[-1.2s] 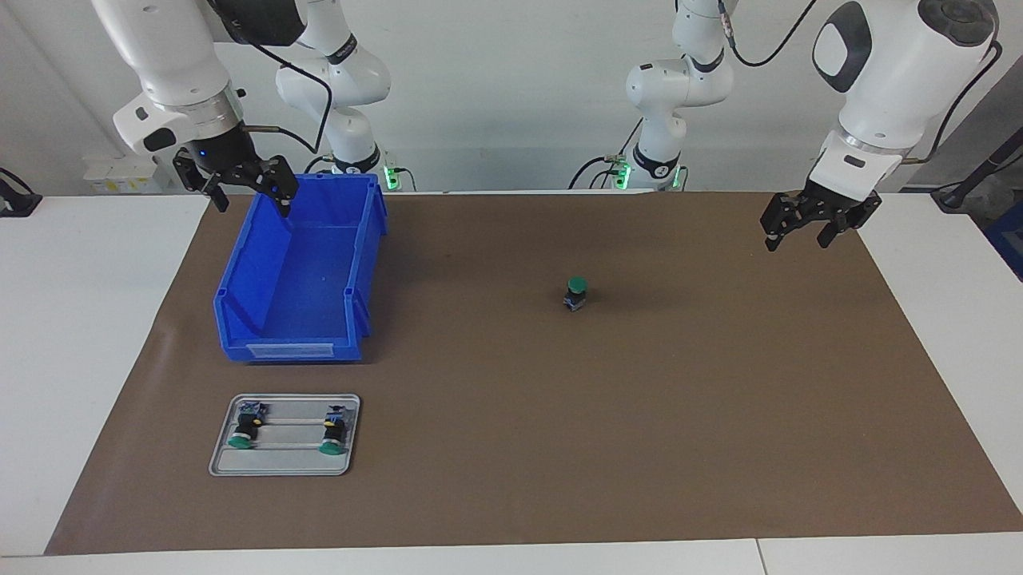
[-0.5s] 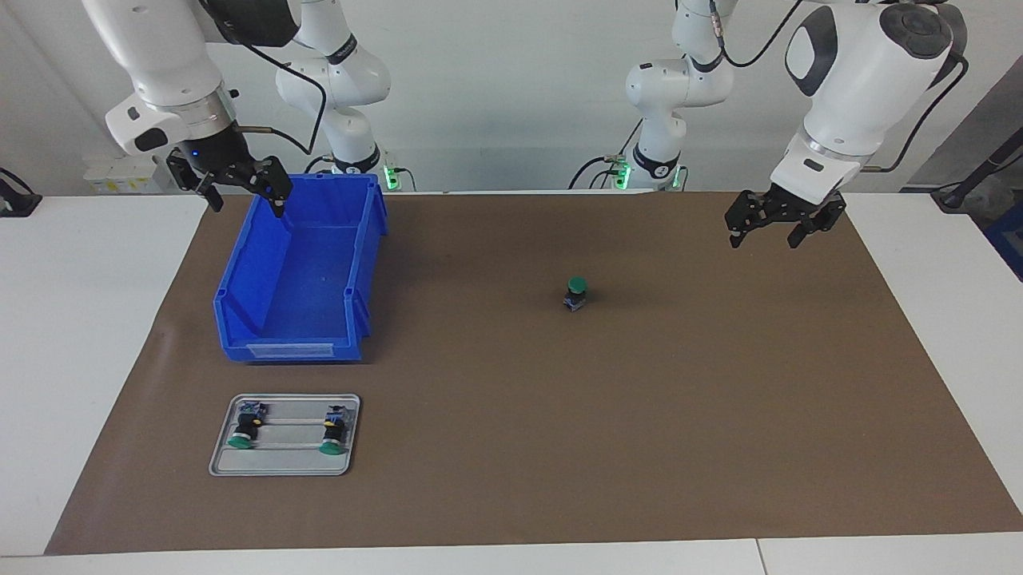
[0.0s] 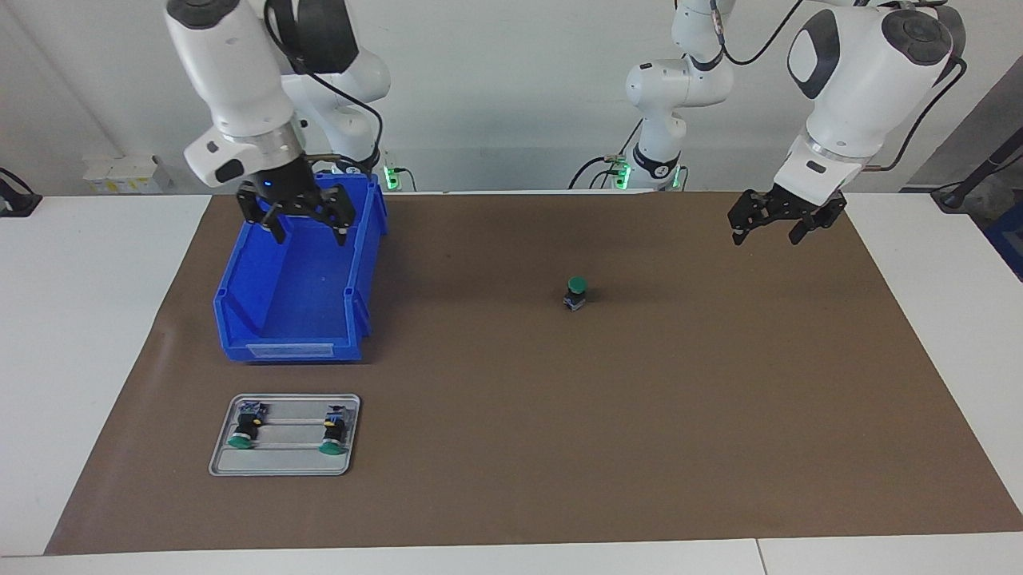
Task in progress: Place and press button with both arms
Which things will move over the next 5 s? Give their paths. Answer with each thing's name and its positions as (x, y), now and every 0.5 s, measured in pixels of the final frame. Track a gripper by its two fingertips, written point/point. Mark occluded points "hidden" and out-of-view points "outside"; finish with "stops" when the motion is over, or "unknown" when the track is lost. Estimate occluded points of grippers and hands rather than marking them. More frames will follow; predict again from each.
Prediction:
green push button: (575, 294) (575, 294) (575, 294) (575, 294) (575, 294) (575, 294) (572, 294) (517, 292) (350, 296) (275, 306) (278, 310)
robot's left gripper: (740, 240)/(793, 238) (754, 240)/(806, 237) (774, 232)/(827, 229) (786, 230)/(846, 230) (773, 235)/(832, 236) (789, 235)/(847, 234) stops
robot's right gripper: (283, 239)/(339, 241) (474, 283)/(522, 287) (546, 275)/(587, 287) (552, 289)/(590, 303) (556, 295)/(592, 308) (559, 299)/(586, 309) (562, 305)/(577, 310) (511, 301)/(528, 307) (350, 307)/(371, 310) (268, 322)/(288, 322) (299, 318)/(317, 318)

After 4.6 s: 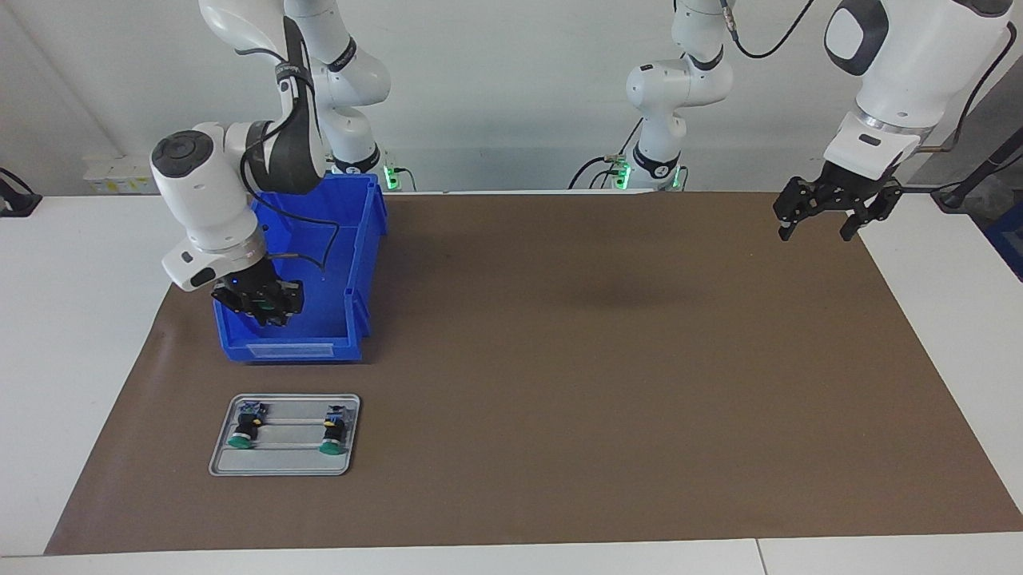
green push button: (265, 308) (280, 310) (295, 311) (309, 313) stops
robot's right gripper: (277, 320)/(296, 320) (300, 318)/(317, 318) (295, 318)/(319, 318) (263, 312)/(311, 312) (221, 260)/(276, 263) (199, 221)/(255, 227) stops

